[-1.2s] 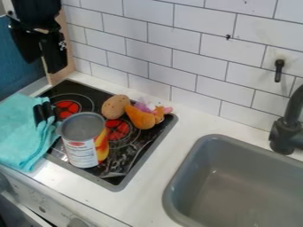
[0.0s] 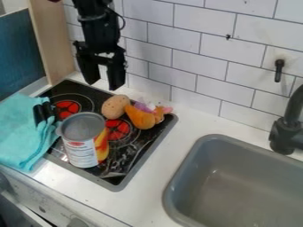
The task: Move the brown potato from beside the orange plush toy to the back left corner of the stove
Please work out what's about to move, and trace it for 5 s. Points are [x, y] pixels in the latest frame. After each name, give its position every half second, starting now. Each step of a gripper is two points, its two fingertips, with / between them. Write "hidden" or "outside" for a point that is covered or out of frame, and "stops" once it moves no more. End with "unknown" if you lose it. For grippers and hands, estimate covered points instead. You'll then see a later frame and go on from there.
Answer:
brown potato: [116, 107] [116, 107] [116, 107] [116, 107] [115, 107] [114, 107] [107, 94] [84, 67] [69, 75] [62, 87] [61, 93]
black robot gripper: [92, 83]/[115, 90] [95, 90]/[118, 97] [97, 94]/[120, 102] [99, 95]/[121, 103] [101, 99]/[122, 106] [102, 104]/[120, 111] [96, 91]/[111, 97] [74, 65]/[90, 70] [58, 73]/[73, 79] [51, 86]/[66, 91] [47, 81]/[65, 87]

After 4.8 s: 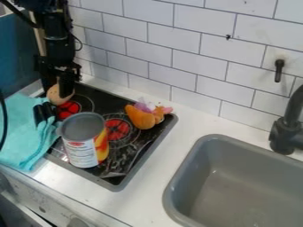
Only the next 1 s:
black robot gripper: [50, 91]/[65, 97] [42, 65]/[65, 71] [62, 59]/[86, 68]

